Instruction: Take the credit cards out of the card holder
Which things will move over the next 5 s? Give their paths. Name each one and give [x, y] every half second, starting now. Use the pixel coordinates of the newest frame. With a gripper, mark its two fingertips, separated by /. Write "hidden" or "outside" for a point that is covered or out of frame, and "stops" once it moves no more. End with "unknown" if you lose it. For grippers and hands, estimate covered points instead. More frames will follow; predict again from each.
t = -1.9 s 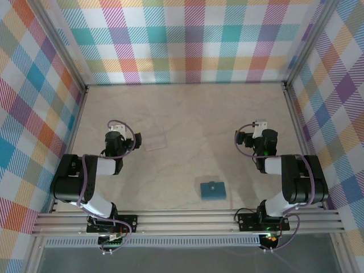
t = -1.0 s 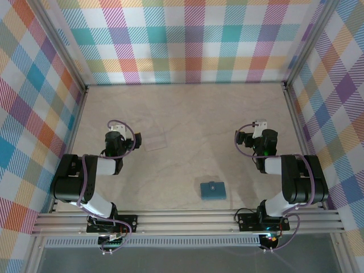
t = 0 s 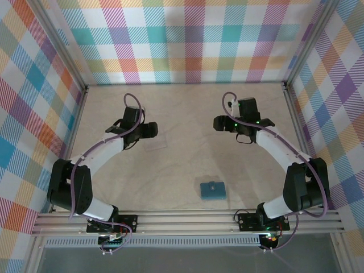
clear plastic tray: [154, 139] [154, 139] [154, 138] [158, 134] [171, 127] [183, 129] stops
robot's left gripper: [140, 126]/[155, 126] [136, 132]/[145, 130] [142, 133]/[145, 132] [146, 131]/[146, 131] [165, 119]/[165, 119] [174, 124]/[174, 124] [173, 124]/[177, 124] [168, 117]/[173, 117] [156, 125]/[162, 124] [158, 128]/[163, 127] [157, 128]/[163, 127]
robot's right gripper: [217, 122]/[231, 122] [212, 129]/[226, 128] [212, 130]/[226, 130] [212, 130]/[226, 130] [213, 130]/[227, 130] [214, 129]/[228, 129] [214, 131]/[229, 131] [210, 144]/[226, 144] [209, 173]/[228, 175] [212, 176]/[225, 194] [214, 177]/[220, 197]

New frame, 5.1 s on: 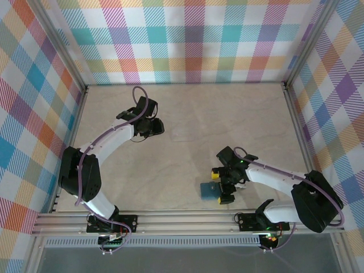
teal card holder: [213, 191] [213, 187] [198, 171] [190, 164] [190, 166] stops
robot's left gripper: [157, 128]/[163, 127] [157, 128]/[163, 127] [157, 129]/[163, 128] [155, 141]/[161, 140] [166, 149]/[172, 149] [178, 157]/[183, 157] [186, 163]/[191, 163] [187, 165]/[194, 166] [185, 164]/[193, 166] [185, 165]/[191, 168] [185, 164]/[194, 171]
robot's right gripper: [214, 178]/[220, 198] [216, 176]/[221, 191] [192, 159]/[203, 165] [185, 160]/[198, 160] [188, 158]/[202, 159] [193, 160]/[200, 162] [196, 163]/[198, 164] stops

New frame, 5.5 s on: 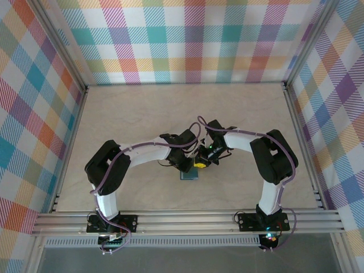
robot's left gripper: [186, 165]/[190, 168] [182, 162]/[185, 165] [176, 161]/[183, 163] [182, 158]/[192, 159] [178, 162]/[186, 164] [180, 164]/[180, 164] [178, 168]/[178, 168] stops
robot's right gripper: [196, 165]/[197, 165] [197, 165]/[198, 165] [199, 165]/[206, 167] [200, 163]/[208, 166] [200, 164]/[208, 166] [197, 162]/[206, 164] [187, 164]/[201, 165] [187, 167]/[205, 165] [185, 167]/[203, 165] [187, 167]/[205, 165] [188, 164]/[207, 162]

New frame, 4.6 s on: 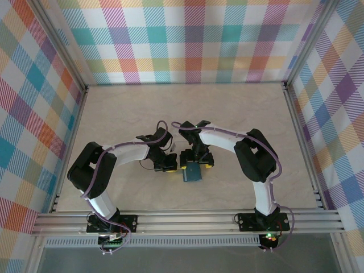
black credit card: hidden hidden [189, 171] [186, 170] [184, 170] [182, 169] stops
robot's left gripper: [177, 168]/[177, 168] [176, 168]/[176, 168] [173, 168]/[173, 168] [169, 168]/[169, 168] [165, 168]/[165, 168] [165, 168]/[165, 168] [167, 162]/[169, 162] [179, 161]/[180, 161] [179, 161]/[179, 161] [180, 164]/[180, 164] [178, 166]/[178, 166]
robot's right gripper: [187, 167]/[206, 165] [188, 164]/[207, 162] [193, 161]/[206, 159] [201, 160]/[206, 160] [202, 160]/[208, 160] [204, 166]/[216, 164] [203, 161]/[217, 159] [196, 154]/[207, 153] [188, 163]/[195, 163] [193, 168]/[197, 169] [188, 166]/[192, 167]

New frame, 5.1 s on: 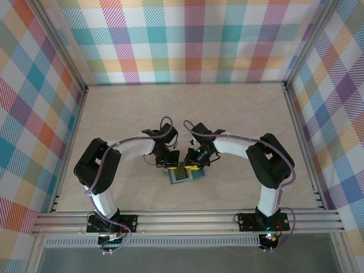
black credit card: [180, 171] [180, 171] [180, 171] [181, 171] [183, 171] [185, 171] [185, 171] [185, 171] [185, 171] [187, 170] [192, 168]
robot's right gripper: [187, 166]/[191, 166] [185, 165]/[190, 166] [185, 167]/[190, 167] [187, 167]/[190, 167] [192, 167]/[196, 168] [189, 166]/[194, 167] [189, 168]/[194, 168] [188, 168]/[192, 169] [186, 167]/[189, 168] [192, 165]/[193, 166] [196, 164]/[197, 164]

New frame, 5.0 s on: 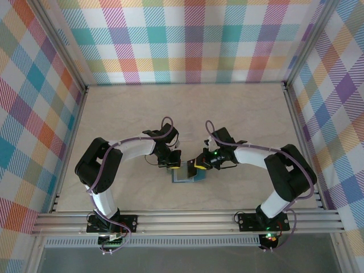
black credit card: [192, 168] [195, 163] [193, 147] [192, 131] [186, 123] [183, 127] [185, 131] [187, 135] stops
robot's left gripper: [180, 166]/[181, 166] [179, 164]/[179, 164] [175, 159]/[175, 159] [170, 160]/[170, 160] [159, 161]/[159, 161] [155, 162]/[155, 162] [155, 162]/[155, 162] [155, 162]/[155, 162] [156, 161]/[156, 161] [159, 159]/[160, 159] [171, 158]/[172, 158]
robot's right gripper: [196, 164]/[197, 164] [199, 159]/[199, 159] [197, 145]/[198, 145] [195, 127]/[195, 127] [188, 119]/[188, 119] [184, 125]/[184, 125] [189, 131]/[189, 130] [188, 135]/[188, 133] [188, 129]/[188, 124] [188, 127]/[189, 120] [188, 124]/[194, 118]

